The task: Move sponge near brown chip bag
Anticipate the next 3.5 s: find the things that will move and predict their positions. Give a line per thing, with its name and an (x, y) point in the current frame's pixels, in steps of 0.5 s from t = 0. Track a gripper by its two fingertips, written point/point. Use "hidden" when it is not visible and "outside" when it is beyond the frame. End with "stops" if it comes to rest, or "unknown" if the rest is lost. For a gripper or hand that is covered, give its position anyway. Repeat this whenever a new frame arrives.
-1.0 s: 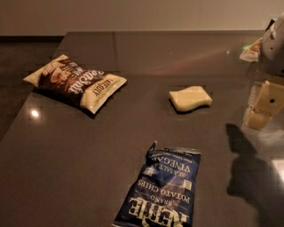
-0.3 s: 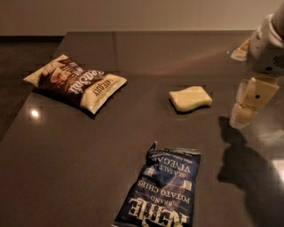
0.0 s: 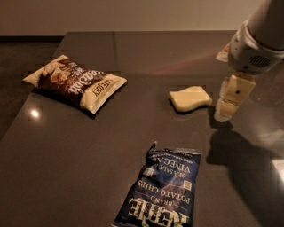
robot gripper: (220, 119)/(217, 58) (206, 115)/(203, 62) (197, 113)/(193, 67) (190, 107)/(187, 80) (184, 100)/(182, 89) (178, 96)/(176, 90) (168, 94)/(165, 90) (156, 92)/(154, 89)

